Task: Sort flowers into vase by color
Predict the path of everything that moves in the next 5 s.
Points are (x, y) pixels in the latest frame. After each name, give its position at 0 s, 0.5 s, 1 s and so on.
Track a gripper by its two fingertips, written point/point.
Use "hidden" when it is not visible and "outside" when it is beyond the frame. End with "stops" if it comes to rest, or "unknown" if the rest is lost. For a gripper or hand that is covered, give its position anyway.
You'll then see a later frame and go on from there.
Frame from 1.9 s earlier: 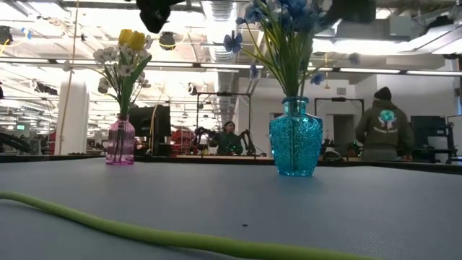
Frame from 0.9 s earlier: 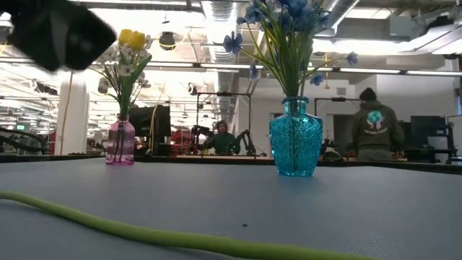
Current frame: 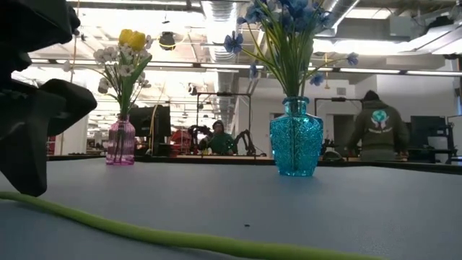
blue flower with green stem: (173, 238) (169, 147) (165, 57) (162, 3) hidden hidden hidden hidden hidden hidden hidden
robot's left gripper: (34, 204)/outside outside outside outside outside outside outside outside outside outside outside
robot's right gripper: outside outside outside outside outside/(194, 7) outside/(198, 0) outside outside outside outside outside

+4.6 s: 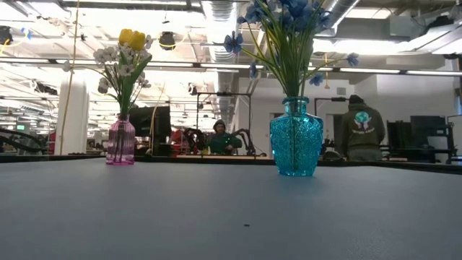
blue flower with green stem: hidden hidden hidden hidden hidden (205, 29) (240, 36) (255, 44) (255, 43) (258, 38) (258, 39)
robot's left gripper: outside outside outside outside outside outside (235, 10)/(235, 10) (250, 15)/(250, 15) (250, 11)/(250, 11) (252, 6)/(252, 6) (254, 15)/(254, 15)

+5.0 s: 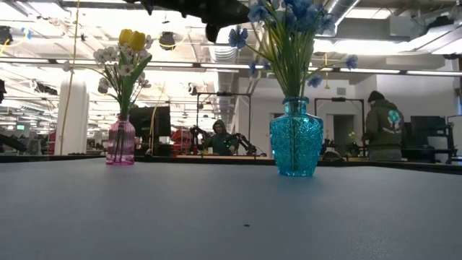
blue flower with green stem: (258, 39) (259, 40) (270, 47) (282, 61) (288, 68) stops
robot's left gripper: (254, 15)/(254, 15) (260, 16)/(260, 16) (274, 35)/(274, 35) (279, 53)/(279, 53) (280, 63)/(281, 62) (261, 56)/(262, 51) (232, 11)/(231, 5) outside outside outside (135, 30)/(135, 30)
robot's right gripper: outside outside outside outside outside outside outside outside outside outside (345, 53)/(345, 53)

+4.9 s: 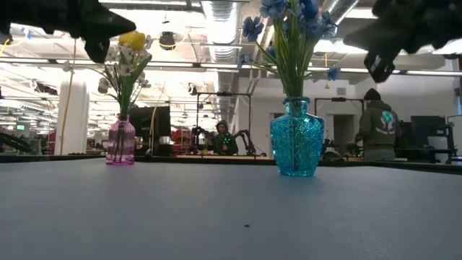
robot's left gripper: (135, 26)/(135, 26) (134, 45)/(134, 45) (130, 66)/(130, 66) (130, 72)/(130, 72) (131, 69)/(131, 69) (132, 71)/(132, 71) (132, 74)/(132, 74) (120, 97)/(120, 97) (123, 99)/(123, 99) stops
robot's right gripper: (346, 42)/(346, 42) (341, 73)/(341, 73) (344, 88)/(344, 88) (336, 90)/(336, 90) (348, 108)/(348, 109) (358, 103)/(357, 104) (362, 95)/(361, 96) stops

